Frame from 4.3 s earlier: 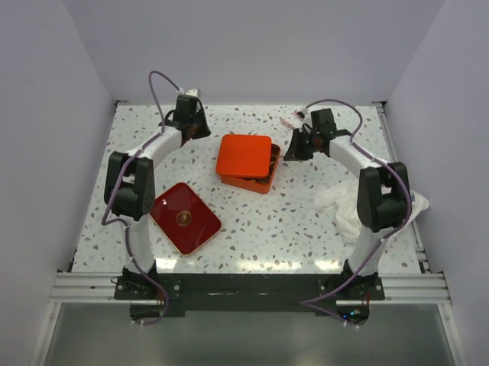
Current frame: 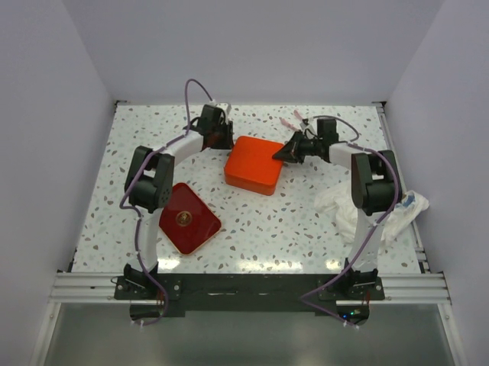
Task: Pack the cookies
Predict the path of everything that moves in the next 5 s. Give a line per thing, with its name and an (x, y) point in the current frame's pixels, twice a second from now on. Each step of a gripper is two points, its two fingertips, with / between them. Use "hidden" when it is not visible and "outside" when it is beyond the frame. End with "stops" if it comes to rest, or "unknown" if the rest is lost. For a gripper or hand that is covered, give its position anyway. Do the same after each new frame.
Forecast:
orange square lid: (255, 161) (255, 161) (256, 161) (257, 161) (258, 161) (258, 161) (259, 162) (261, 163) (265, 163) stops
orange cookie tin: (254, 168) (254, 168) (255, 168) (256, 168) (256, 169) (257, 169) (258, 170) (261, 171) (265, 172) stops
robot's left gripper: (225, 145)/(233, 146) (222, 141)/(232, 141) (226, 131)/(234, 131) (228, 146)/(236, 146) (226, 147)/(235, 147) (226, 145)/(234, 145) (229, 145)/(238, 146) (225, 154)/(233, 155) (229, 171)/(237, 172) stops
robot's right gripper: (274, 158)/(274, 158) (274, 157)/(274, 158) (274, 157)/(274, 158) (273, 157)/(274, 158) (275, 143)/(276, 144) (304, 150)/(307, 151) (287, 173)/(290, 173) (285, 171)/(287, 171) (294, 166)/(296, 167) (288, 141)/(290, 141) (275, 175)/(275, 176)

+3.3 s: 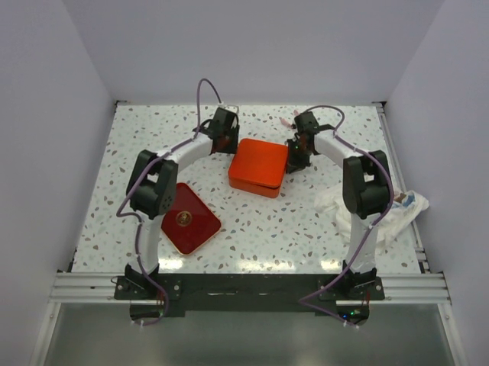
orange square lid: (259, 162) (263, 163) (268, 164) stops
orange cookie tin: (258, 170) (263, 171) (268, 172) stops
robot's left gripper: (227, 149)/(235, 150) (226, 162)/(234, 163) (229, 171)/(238, 172) (230, 171)/(238, 172) (231, 170)/(239, 171) (220, 164)/(229, 164) (223, 161)/(229, 160) (234, 176)/(237, 176) (239, 177)/(241, 177) (239, 177)/(241, 177) (231, 164)/(233, 164)
robot's right gripper: (286, 172)/(288, 172) (287, 168)/(290, 169) (302, 157)/(305, 157) (275, 168)/(276, 169) (278, 176)/(278, 177) (279, 166)/(280, 168) (301, 153)/(303, 153) (296, 173)/(298, 172) (293, 172)/(295, 171) (295, 168)/(297, 168) (296, 155)/(298, 154)

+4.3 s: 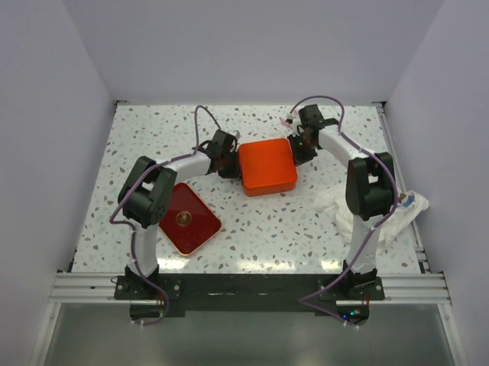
orange square lid: (267, 163) (268, 164) (268, 164) (269, 165) (268, 167) (274, 168) stops
orange cookie tin: (267, 169) (268, 170) (268, 170) (268, 171) (268, 173) (274, 174) stops
robot's left gripper: (239, 177)/(241, 177) (234, 173)/(236, 173) (237, 159)/(239, 159) (238, 160)/(240, 159) (237, 170)/(239, 169) (249, 185)/(251, 185) (252, 192)/(253, 192) (229, 160)/(233, 159) (233, 158)/(238, 158) (234, 162)/(240, 161) (237, 157)/(243, 156)
robot's right gripper: (293, 166)/(294, 165) (297, 164)/(299, 163) (290, 153)/(292, 152) (290, 153)/(292, 152) (292, 152)/(295, 151) (299, 161)/(304, 159) (300, 159)/(305, 157) (309, 164)/(314, 162) (316, 180)/(322, 178) (309, 183)/(315, 181) (315, 191)/(319, 191)

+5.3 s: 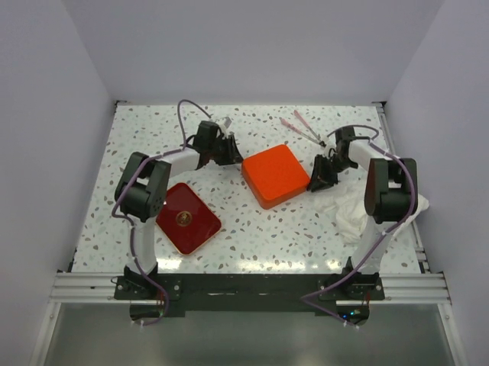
orange square lid: (276, 172) (274, 179) (275, 184) (275, 186) (274, 186) (274, 186) (273, 186) (273, 186) (273, 186) (274, 187) (278, 189)
orange cookie tin: (275, 178) (273, 185) (274, 191) (274, 192) (274, 192) (273, 192) (273, 192) (273, 192) (273, 192) (274, 193) (278, 195)
robot's left gripper: (238, 161)/(244, 161) (238, 186)/(244, 185) (236, 187)/(242, 186) (240, 184)/(246, 184) (240, 185)/(246, 184) (240, 185)/(245, 185) (236, 191)/(241, 190) (239, 190)/(244, 189) (219, 190)/(222, 190) (242, 236)/(243, 236) (259, 219)/(260, 219)
robot's right gripper: (307, 189)/(311, 190) (302, 179)/(306, 180) (312, 175)/(316, 175) (301, 180)/(306, 179) (302, 182)/(306, 181) (302, 183)/(306, 182) (300, 183)/(304, 182) (299, 183)/(304, 182) (309, 171)/(314, 170) (280, 144)/(283, 142) (274, 156)/(276, 153)

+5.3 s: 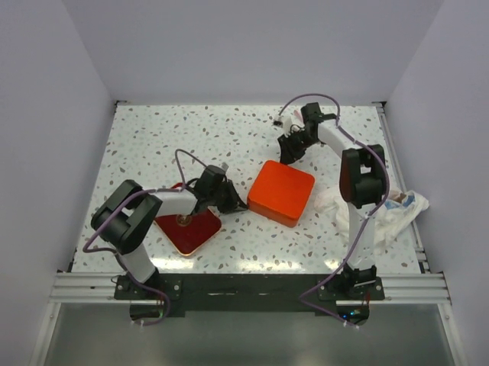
orange square lid: (281, 190) (281, 192) (280, 194) (280, 197) (280, 197) (278, 192) (275, 184) stops
orange cookie tin: (280, 196) (280, 198) (279, 200) (279, 203) (279, 203) (277, 198) (275, 190) stops
robot's left gripper: (245, 207)/(246, 206) (247, 181)/(249, 180) (212, 189)/(220, 188) (192, 192)/(208, 189) (192, 199)/(208, 196) (199, 205)/(213, 201) (218, 206)/(225, 203) (239, 203)/(243, 202) (249, 205)/(252, 204) stops
robot's right gripper: (279, 166)/(282, 163) (284, 169)/(287, 166) (289, 169)/(290, 161) (297, 215)/(297, 215) (308, 242)/(308, 242) (280, 228)/(280, 227) (271, 224)/(270, 223) (302, 158)/(302, 158) (299, 171)/(299, 170) stops

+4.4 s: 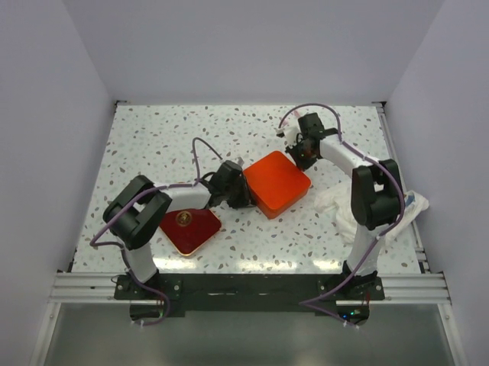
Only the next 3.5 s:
robot's left gripper: (252, 204)/(255, 203) (250, 203)/(254, 202) (240, 194)/(244, 193) (257, 178)/(257, 178) (256, 190)/(256, 190) stops
robot's right gripper: (298, 170)/(298, 170) (299, 171)/(299, 171) (298, 172)/(298, 172) (298, 172)/(298, 172) (297, 172)/(297, 172) (301, 157)/(302, 157) (277, 194)/(277, 194) (276, 211)/(276, 211)

